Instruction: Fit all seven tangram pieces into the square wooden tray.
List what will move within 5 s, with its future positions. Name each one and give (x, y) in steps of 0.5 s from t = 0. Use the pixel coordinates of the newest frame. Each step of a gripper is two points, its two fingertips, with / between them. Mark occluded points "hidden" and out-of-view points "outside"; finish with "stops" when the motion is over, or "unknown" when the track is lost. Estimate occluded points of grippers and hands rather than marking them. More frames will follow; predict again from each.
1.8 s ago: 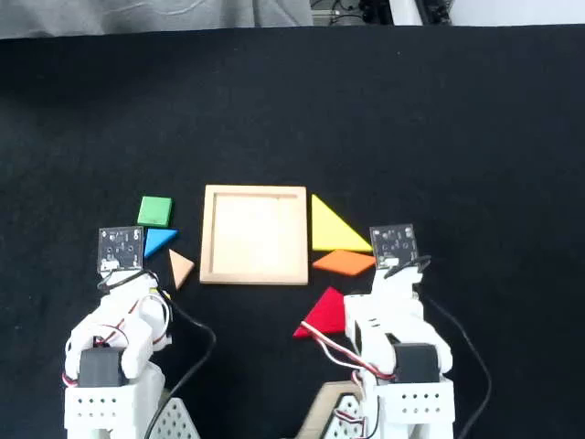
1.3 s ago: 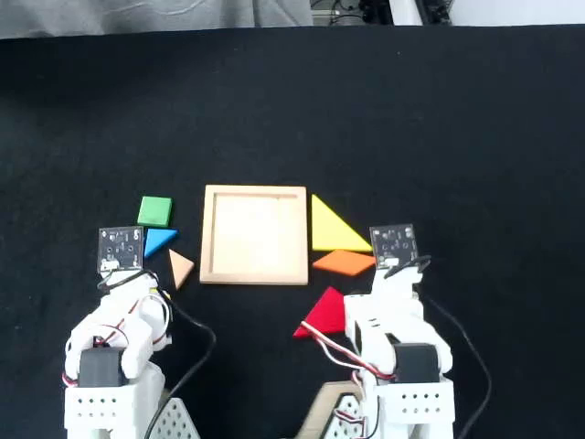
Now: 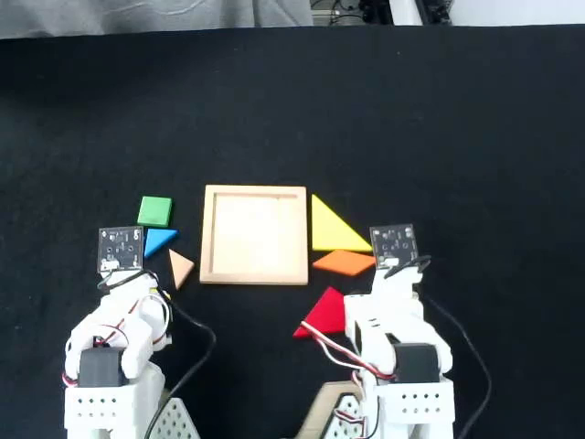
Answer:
left gripper: (154, 291)/(143, 291) (155, 271)/(144, 272) (151, 255)/(140, 256) (131, 253)/(120, 256) (127, 256)/(116, 258) (132, 271)/(121, 270) (108, 268)/(91, 263) (106, 269)/(93, 257) (154, 238)/(128, 237) (173, 225)/(143, 229) (174, 225)/(144, 229)
right gripper: (367, 291)/(378, 289) (366, 271)/(377, 270) (359, 249)/(370, 249) (329, 222)/(339, 221) (322, 223)/(332, 222) (352, 227)/(365, 228) (370, 227)/(384, 227) (369, 228)/(382, 228) (358, 238)/(370, 235) (343, 244)/(356, 238) (327, 232)/(346, 219)

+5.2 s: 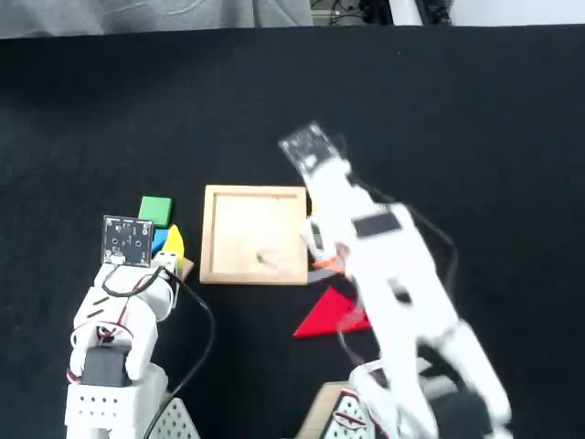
large yellow triangle: (334, 230) (334, 230) (334, 230) (335, 229) (343, 232) (353, 231) (357, 230) (357, 230) (318, 221) (285, 223) (257, 228)
left gripper: (174, 225)/(144, 229) (174, 225)/(144, 229) (174, 225)/(144, 229) (174, 225)/(144, 229) (174, 225)/(144, 229) (174, 225)/(144, 229) (174, 225)/(144, 229) (174, 225)/(144, 229) (174, 225)/(144, 229) (158, 225)/(131, 230) (138, 224)/(115, 231)
right gripper: (320, 224)/(344, 207) (317, 240)/(345, 218) (317, 248)/(348, 223) (319, 249)/(348, 225) (325, 247)/(350, 226) (339, 243)/(360, 225) (349, 239)/(367, 222) (349, 236)/(368, 221) (308, 226)/(331, 215) (274, 226)/(299, 219) (245, 230)/(270, 226)

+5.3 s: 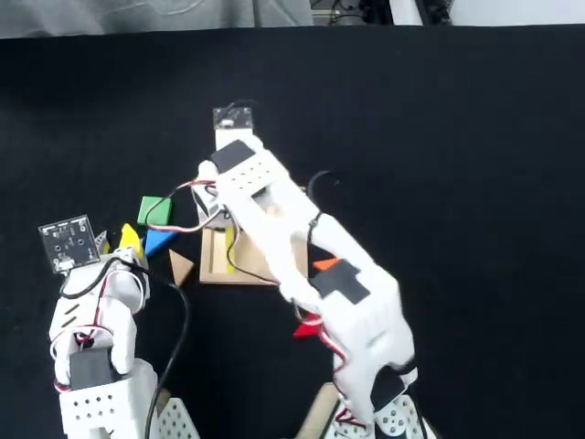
large yellow triangle: (240, 231) (232, 229) (231, 227) (234, 228) (234, 228) (234, 228) (225, 230) (218, 232) stops
left gripper: (126, 224)/(105, 231) (126, 224)/(105, 231) (125, 224)/(105, 231) (126, 223)/(107, 230) (130, 223)/(110, 230) (134, 223)/(114, 229) (134, 222)/(114, 229) stops
right gripper: (227, 232)/(252, 230) (218, 229)/(245, 228) (216, 228)/(243, 227) (214, 223)/(247, 222) (243, 223)/(263, 219) (261, 224)/(272, 219) (250, 231)/(262, 226) (250, 234)/(263, 229) (268, 232)/(286, 228) (287, 230)/(309, 227) (285, 234)/(301, 231)

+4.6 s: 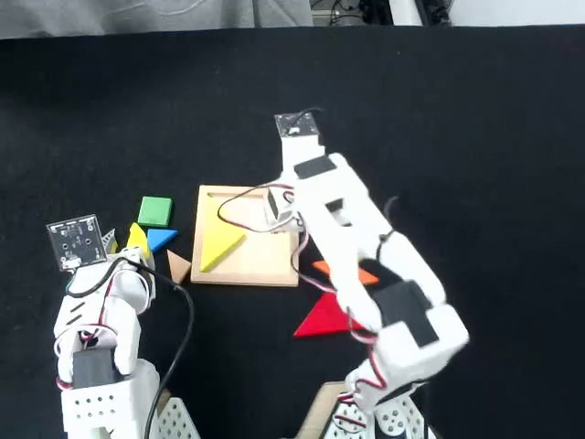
large yellow triangle: (218, 232) (218, 232) (243, 231) (244, 223) stops
square wooden tray: (246, 236) (245, 236) (271, 233) (272, 223) stops
right gripper: (284, 231)/(307, 228) (285, 234)/(300, 231) (314, 227)/(326, 225) (314, 215)/(326, 213) (311, 217)/(328, 214) (319, 226)/(340, 221) (336, 273)/(348, 256) (337, 329)/(335, 296) (337, 335)/(334, 295) stops

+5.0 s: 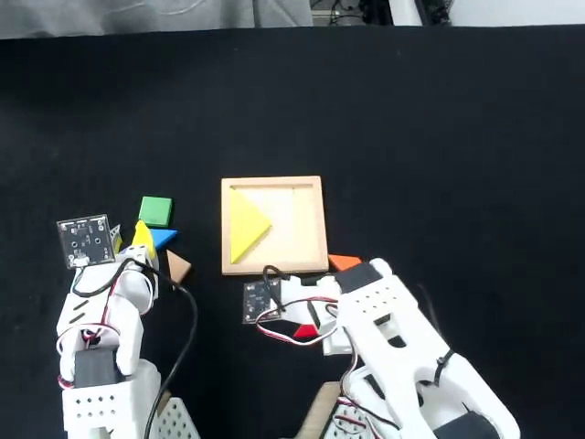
large red triangle: (334, 316) (334, 317) (332, 321) (316, 292) (280, 268) (273, 254) (273, 248) stops
right gripper: (340, 335)/(336, 294) (340, 332)/(336, 297) (336, 335)/(333, 300) (320, 306)/(318, 272) (283, 280)/(282, 246) (275, 267)/(275, 233) (274, 264)/(275, 228) (276, 255)/(279, 220) (288, 230)/(298, 211) (296, 226)/(307, 213) (311, 214)/(325, 200)

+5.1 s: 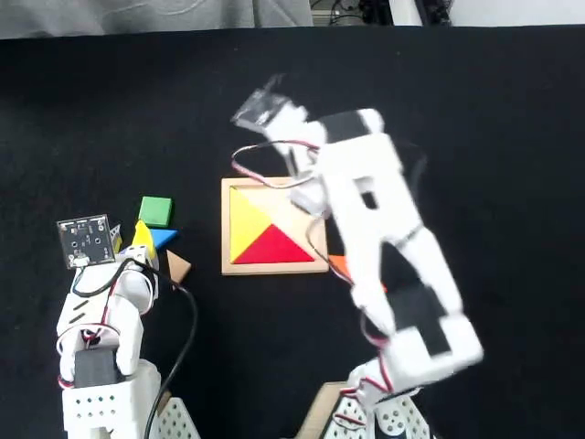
orange parallelogram: (355, 273) (355, 273) (355, 273) (358, 270) (363, 273) (362, 272) (363, 273) (366, 270) (369, 265) stops
right gripper: (314, 211)/(328, 198) (346, 278)/(366, 262) (346, 281)/(367, 262) (349, 279)/(370, 261) (350, 280)/(371, 262) (348, 281)/(370, 262) (351, 280)/(373, 262) (356, 277)/(376, 260) (362, 273)/(380, 257) (363, 271)/(381, 256) (363, 268)/(382, 254)

